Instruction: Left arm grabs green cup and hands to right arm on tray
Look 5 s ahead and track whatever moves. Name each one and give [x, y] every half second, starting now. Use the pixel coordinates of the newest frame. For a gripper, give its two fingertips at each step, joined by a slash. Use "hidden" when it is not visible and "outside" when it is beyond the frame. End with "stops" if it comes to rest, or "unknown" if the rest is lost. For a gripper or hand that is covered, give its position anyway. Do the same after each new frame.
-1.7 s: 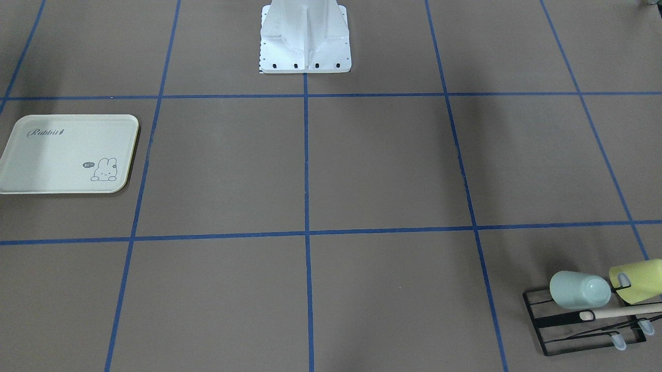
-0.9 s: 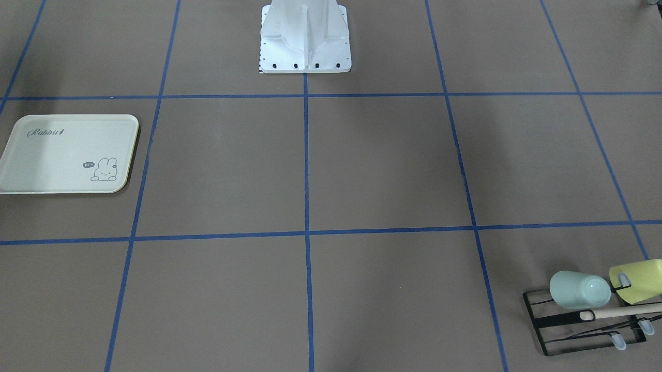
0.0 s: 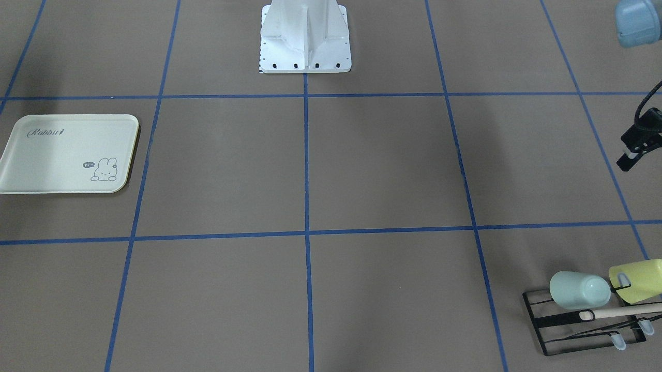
robot's left gripper: outside/[625, 166] [651, 192]/[605, 197] [661, 215]/[619, 226] [623, 236]/[583, 249] [604, 255]/[565, 267] [605, 263]/[565, 276] [608, 271]/[566, 282] [607, 278]/[566, 290] [607, 281]/[566, 292] stops
robot's right gripper: outside outside outside outside [0, 270]/outside [22, 272]/outside [30, 271]/outside [33, 271]/outside stops

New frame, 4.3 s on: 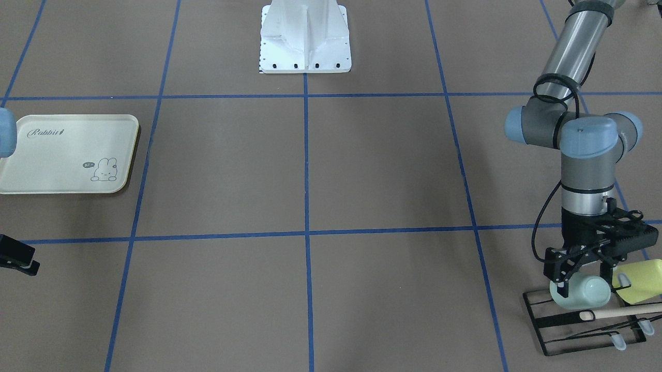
pale green cup: [579, 290] [581, 291] [583, 292] [585, 292] [590, 292] [603, 291] [627, 288] [650, 285] [636, 274] [607, 257] [532, 210]
robot's left gripper: [606, 281]/[566, 293] [607, 283]/[567, 295] [603, 288]/[574, 296] [606, 289]/[577, 297] [611, 290]/[581, 299] [619, 287]/[588, 295] [658, 280]/[624, 288] outside/[659, 283] outside/[658, 280] [628, 252]/[612, 258] [542, 219]/[542, 224]
robot's right gripper: [34, 271]/outside [36, 271]/outside [36, 270]/outside [37, 270]/outside [38, 270]/outside [38, 270]/outside [38, 270]/outside [46, 274]/outside [87, 280]/[45, 281] [118, 264]/[87, 263] [155, 226]/[128, 229]

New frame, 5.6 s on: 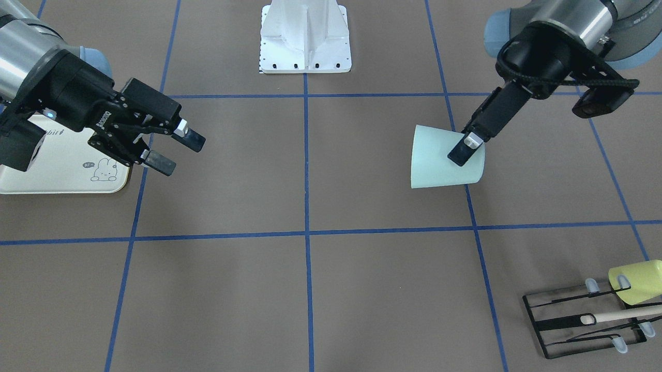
pale green cup: [446, 157] [414, 128] [382, 98] [362, 83] [345, 74] [332, 67] [323, 63] [313, 59] [309, 57] stops
robot's left gripper: [453, 160]/[457, 161] [415, 122]/[423, 122] [384, 95]/[397, 100] [361, 85]/[376, 93] [345, 74]/[357, 83] [328, 61]/[338, 69] [316, 56]/[325, 64] [313, 58]/[322, 66] [313, 60]/[322, 68] [312, 60]/[321, 68] [315, 57]/[327, 67]
robot's right gripper: [202, 147]/[175, 170] [230, 98]/[208, 134] [256, 62]/[238, 106] [283, 39]/[269, 86] [288, 46]/[277, 86] [288, 51]/[277, 88] [290, 57]/[281, 86] [293, 59]/[285, 84] [293, 63]/[288, 80] [292, 68]/[289, 77] [290, 72]/[289, 75]

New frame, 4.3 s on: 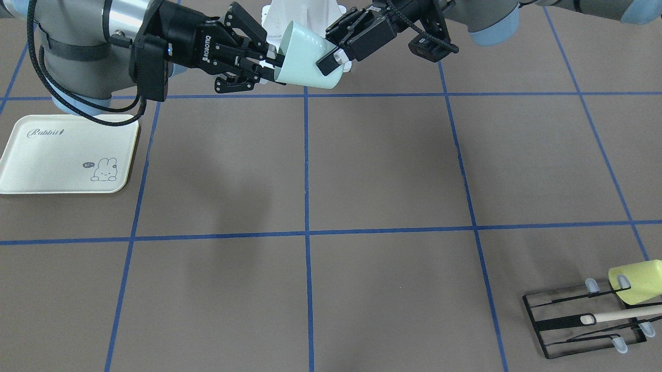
pale green cup: [308, 57] [307, 57] [305, 57] [277, 102] [215, 165] [135, 228] [83, 236] [36, 235] [32, 167] [46, 153] [59, 138]
robot's left gripper: [312, 60]/[321, 68] [313, 59]/[322, 68] [317, 58]/[330, 68] [321, 63]/[331, 70] [330, 74]/[329, 69] [356, 105]/[337, 90] [416, 129]/[382, 115] [483, 145]/[440, 139] [546, 151]/[498, 153] [578, 152]/[530, 156] [588, 151]/[540, 155]
robot's right gripper: [293, 66]/[288, 79] [291, 71]/[290, 74] [289, 74]/[288, 76] [267, 106]/[266, 108] [198, 184]/[196, 185] [115, 233]/[113, 234] [43, 247]/[41, 248] outside [8, 173]/[6, 174] [33, 152]/[31, 153] [41, 145]/[39, 145]

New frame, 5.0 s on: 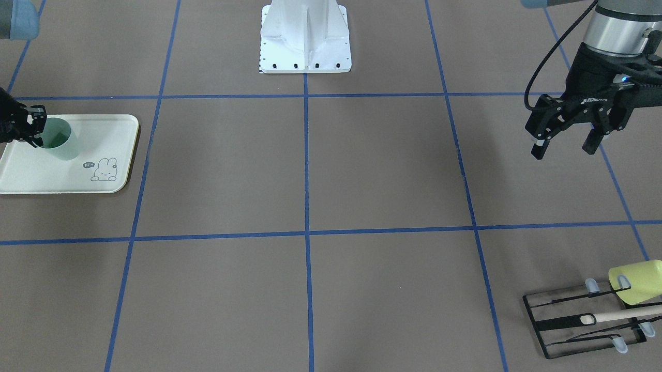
robot's left gripper: [588, 151]/[540, 155] [589, 150]/[541, 154] [589, 151]/[542, 155] [594, 150]/[547, 155] [649, 138]/[599, 140] outside outside outside outside outside outside
robot's right gripper: [41, 145]/[39, 145] [41, 153]/[39, 154] [47, 153]/[42, 155] [59, 141]/[26, 157] [25, 135]/outside outside outside outside outside outside outside

